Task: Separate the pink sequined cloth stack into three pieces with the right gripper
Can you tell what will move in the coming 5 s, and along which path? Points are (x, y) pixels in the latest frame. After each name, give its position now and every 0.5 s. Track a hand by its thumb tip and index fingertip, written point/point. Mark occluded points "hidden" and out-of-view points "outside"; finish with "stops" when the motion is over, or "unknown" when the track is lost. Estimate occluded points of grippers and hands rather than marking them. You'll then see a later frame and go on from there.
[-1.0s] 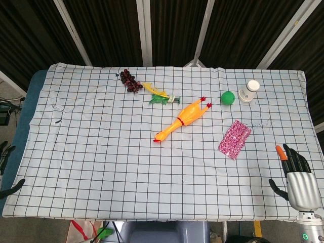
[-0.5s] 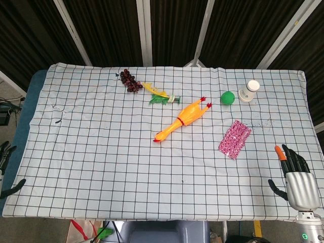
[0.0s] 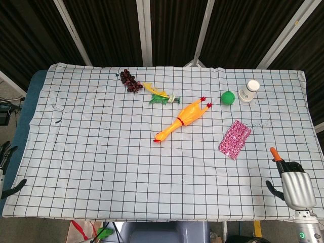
pink sequined cloth piece: (229, 150) (229, 150) (229, 150) (229, 150) (229, 150) (228, 151) (224, 155) (220, 157) (220, 158) (220, 158) (217, 161)
right robot hand: (267, 181)/(272, 148) (259, 173)/(256, 145) (249, 168)/(240, 146) (239, 168)/(231, 148) (237, 166)/(229, 147) (236, 165)/(227, 148) (231, 168)/(222, 152) (225, 173)/(216, 158) (224, 175)/(214, 160) (228, 172)/(220, 156) (226, 175)/(218, 159)

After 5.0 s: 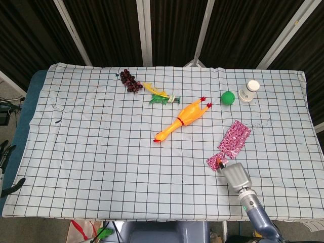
pink sequined cloth piece: (217, 161) (210, 169) stops
pink sequined cloth piece: (229, 149) (228, 149) (228, 149) (228, 149) (228, 150) (223, 150) (215, 150) (207, 147) (198, 144) (191, 143) (191, 143)
right robot hand: (226, 175)/(218, 159) (218, 184)/(209, 169) (228, 172)/(220, 155) (237, 166)/(230, 150) (239, 165)/(232, 149) (233, 166)/(226, 150) (224, 165)/(218, 149) (215, 161)/(209, 146) (205, 158)/(200, 142) (202, 156)/(196, 139) (220, 154)/(215, 131)

